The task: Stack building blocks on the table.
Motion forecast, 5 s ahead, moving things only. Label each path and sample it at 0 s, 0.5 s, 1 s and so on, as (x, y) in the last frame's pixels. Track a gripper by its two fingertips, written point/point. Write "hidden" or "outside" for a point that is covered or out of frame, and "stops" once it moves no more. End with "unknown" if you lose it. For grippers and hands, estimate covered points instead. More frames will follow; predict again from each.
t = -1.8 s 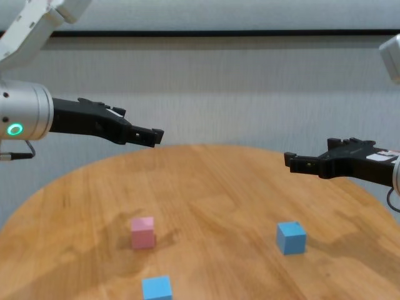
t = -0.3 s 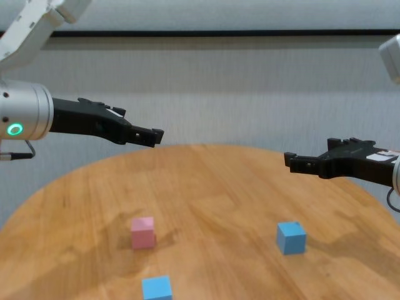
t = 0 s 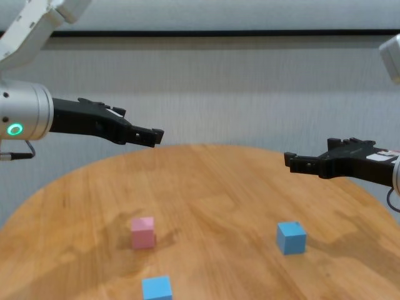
robot's left gripper: (126, 101)/(161, 122) (137, 77)/(169, 104) (134, 89)/(163, 120) (139, 136)/(165, 170) (161, 183)/(184, 225) (170, 211)/(189, 258) (166, 217)/(186, 261) (160, 226)/(179, 269) (161, 238)/(180, 282) (164, 246)/(182, 291) (163, 254)/(181, 298)

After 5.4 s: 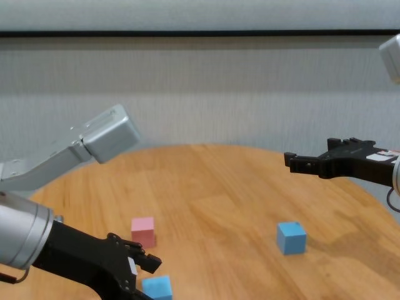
blue cube: (157, 295) (157, 295) (157, 295) (157, 295) (161, 288) (171, 266) (193, 234) (215, 203) (217, 200) (214, 206) (211, 210)
robot's left gripper: (163, 260)/outside (162, 266)/outside (161, 268)/outside (163, 273)/outside (165, 275)/(173, 298) (175, 247)/(182, 264) (200, 199)/(208, 214) (217, 182)/(226, 194) (217, 188)/(227, 199) (213, 193)/(223, 204) (210, 198)/(220, 209)

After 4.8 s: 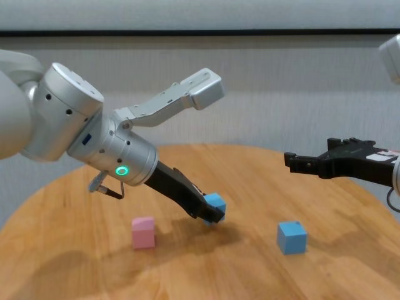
blue cube: (212, 209) (209, 212) (206, 214) stops
robot's left gripper: (212, 196)/(221, 207) (208, 200)/(217, 211) (204, 200)/(215, 213) (198, 183)/(216, 202) (176, 146)/(201, 171) (148, 140)/(174, 169) (144, 148)/(169, 180) stops
robot's right gripper: (283, 155)/(323, 144) (283, 155)/(323, 144) (283, 155)/(323, 144) (283, 155)/(323, 144) (283, 155)/(323, 144) (283, 155)/(323, 144) (281, 154)/(320, 143) (263, 152)/(305, 142) (260, 159)/(307, 154) (260, 179)/(310, 180) (260, 202)/(311, 203)

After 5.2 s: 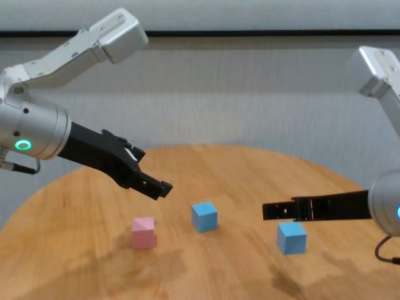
robot's right gripper: (260, 210)/(310, 210) (257, 223)/(307, 222) (256, 228)/(306, 226) (257, 230)/(307, 227) (257, 232)/(307, 229) (257, 236)/(306, 232) (258, 236)/(307, 233) (257, 237)/(305, 232) (256, 238)/(304, 232) (256, 238)/(303, 231) (259, 237)/(300, 231)

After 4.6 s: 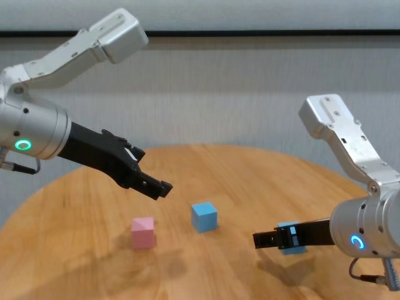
blue cube: (291, 238) (291, 238) (287, 237) (273, 226) (255, 205) (233, 194) (213, 190) (207, 193) (204, 189) (201, 191) (200, 196)
robot's right gripper: (256, 238)/(302, 231) (261, 237)/(299, 231) (268, 236)/(292, 232) (260, 223)/(277, 220) (243, 202)/(259, 198) (220, 191)/(235, 187) (202, 187)/(216, 184) (195, 188)/(210, 185) (192, 186)/(207, 183) (189, 188)/(203, 185) (187, 192)/(202, 188)

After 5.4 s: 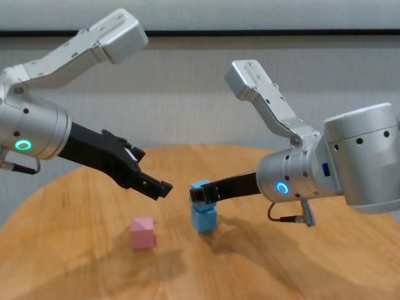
robot's right gripper: (189, 192)/(204, 189) (189, 193)/(204, 190) (190, 193)/(205, 190) (191, 193)/(206, 190) (189, 191)/(204, 187) (187, 189)/(209, 184) (187, 180)/(222, 174) (206, 152)/(246, 147) (251, 143)/(291, 139) (274, 151)/(314, 146) (275, 153)/(315, 148)

